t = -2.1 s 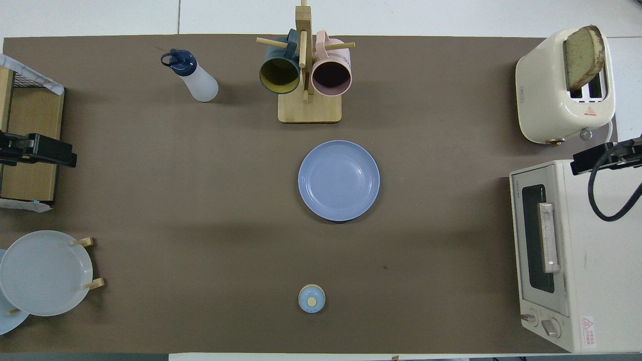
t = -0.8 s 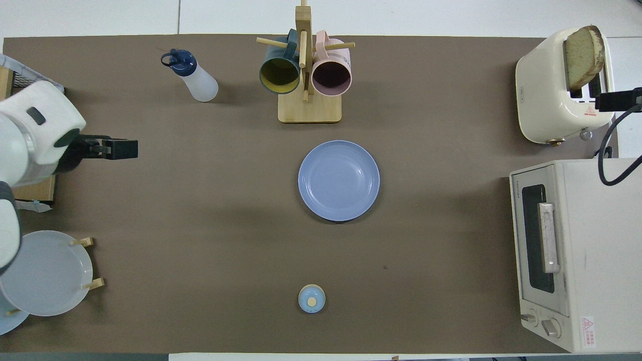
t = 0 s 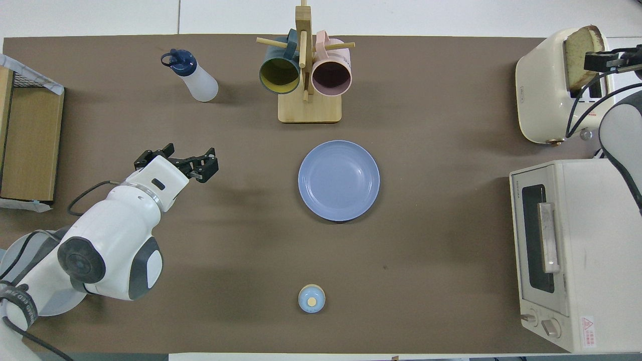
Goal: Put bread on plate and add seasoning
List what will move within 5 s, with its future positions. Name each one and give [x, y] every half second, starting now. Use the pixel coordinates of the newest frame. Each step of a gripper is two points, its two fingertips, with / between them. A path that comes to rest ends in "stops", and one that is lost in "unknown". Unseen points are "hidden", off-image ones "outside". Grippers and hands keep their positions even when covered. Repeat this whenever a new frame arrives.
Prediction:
slice of bread: [583, 60] [583, 60] [583, 63] [605, 75] [556, 111] [451, 143] [366, 163] [342, 170] [345, 172] [350, 173] [354, 173]
robot's left gripper: [210, 149]/[172, 145] [226, 137]/[191, 135] [222, 118]/[187, 119] [223, 101]/[188, 104] [219, 86]/[184, 89] [215, 78]/[179, 82] [216, 75]/[181, 79] [212, 72]/[176, 76] [213, 74]/[178, 77] [206, 72]/[186, 74] [200, 70]/[182, 70]
robot's right gripper: [638, 47]/[590, 54] [616, 40]/[584, 44] [596, 51]/[593, 51] [631, 57]/[627, 58] [593, 91]/[588, 92] [461, 120]/[458, 120] [364, 151]/[361, 151] [349, 158]/[346, 159] [357, 167]/[354, 167] [374, 167]/[356, 167] [414, 148]/[378, 145]

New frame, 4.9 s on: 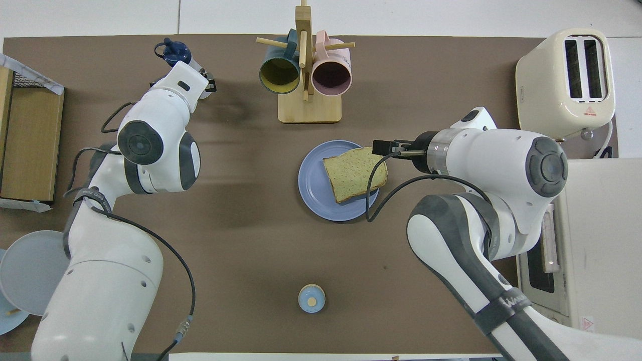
squeeze bottle with blue cap: [188, 70] [181, 97] [208, 165] [240, 213] [258, 232] [260, 237] [259, 237] [258, 236] [256, 233] [252, 227] [247, 221]
robot's left gripper: [202, 70]/[184, 71] [194, 107]/[175, 98] [202, 187]/[193, 168] [233, 240]/[232, 219] [240, 250]/[239, 228] [249, 257]/[246, 235] [248, 256]/[245, 234] [249, 254]/[245, 232] [249, 254]/[245, 232] [248, 249]/[244, 227] [243, 241]/[238, 219]
robot's right gripper: [411, 149]/[376, 146] [393, 156]/[356, 157] [389, 185]/[347, 188] [355, 201]/[323, 199] [311, 224]/[281, 223] [294, 220]/[270, 219] [294, 221]/[275, 220] [287, 227]/[272, 227] [284, 226]/[277, 225] [278, 219]/[271, 218] [268, 207]/[262, 205]

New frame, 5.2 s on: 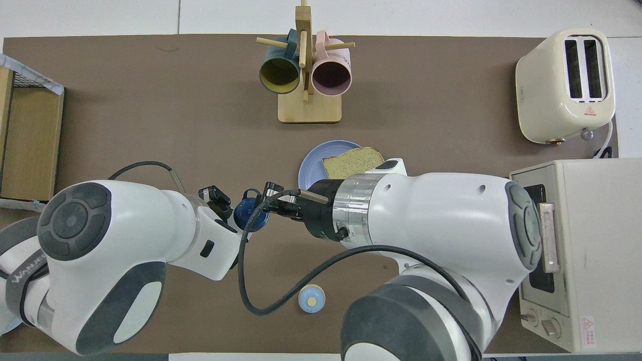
squeeze bottle with blue cap: [245, 218] [244, 215] [251, 221] [256, 228] [254, 217] [265, 196] [281, 198] [283, 206] [282, 202] [286, 194] [289, 178]
robot's left gripper: [242, 239]/[237, 217] [242, 236]/[236, 215] [244, 242]/[239, 220] [249, 251]/[245, 229] [232, 236]/[227, 215] [243, 212]/[237, 191] [263, 212]/[260, 191] [277, 214]/[275, 194] [269, 211]/[267, 191] [269, 202]/[267, 183] [271, 192]/[270, 173]
robot's right gripper: [267, 204]/[261, 202] [266, 199]/[260, 196] [269, 181]/[264, 178] [290, 172]/[273, 156] [333, 178]/[299, 154] [456, 183]/[409, 175] [567, 149]/[512, 150] [569, 154]/[514, 157] [578, 153]/[524, 157] stops

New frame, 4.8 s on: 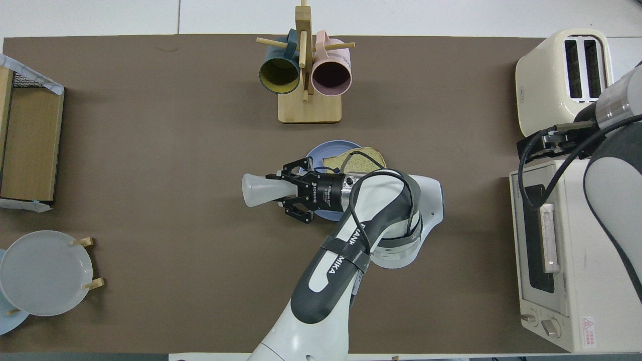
squeeze bottle with blue cap: [287, 189] [292, 165] [289, 156] [298, 160] [300, 161] [292, 153] [296, 160] [250, 155] [206, 119] [182, 91] [186, 76]
robot's left gripper: [269, 196]/[268, 177] [276, 170]/[278, 151] [275, 160]/[280, 142] [283, 164]/[288, 146] [279, 162]/[283, 143] [266, 151]/[270, 133] [286, 166]/[291, 148] [233, 159]/[233, 139] [195, 135]/[183, 116] [187, 104]/[170, 90] [198, 85]/[178, 80]

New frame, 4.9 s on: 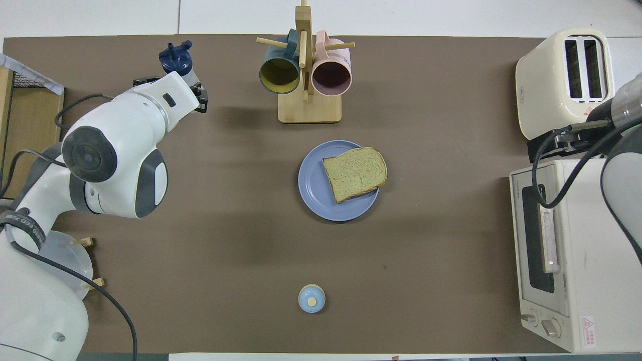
squeeze bottle with blue cap: [184, 74] [198, 84] [207, 87] [210, 89] [213, 90] [215, 91] stops
robot's left gripper: [197, 84]/[177, 79] [210, 83]/[191, 80] [220, 88]/[203, 86] [224, 88]/[207, 88] [229, 91]/[213, 88] [229, 91]/[214, 89] [235, 99]/[200, 93] [230, 117]/[195, 110] [241, 146]/[203, 140] [208, 145]/[161, 141] [109, 158]/[58, 150]
robot's right gripper: [587, 151]/[533, 156] [596, 151]/[540, 156] [610, 152]/[553, 155] [617, 152]/[560, 154] stops

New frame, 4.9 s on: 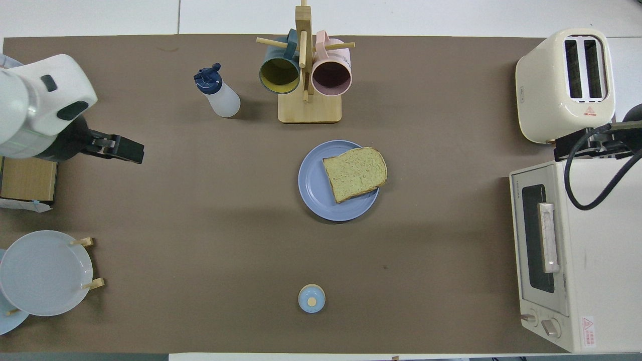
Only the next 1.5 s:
robot's left gripper: [136, 156]/[86, 148] [100, 160]/[48, 151] [92, 155]/[39, 147] [63, 161]/[8, 156]

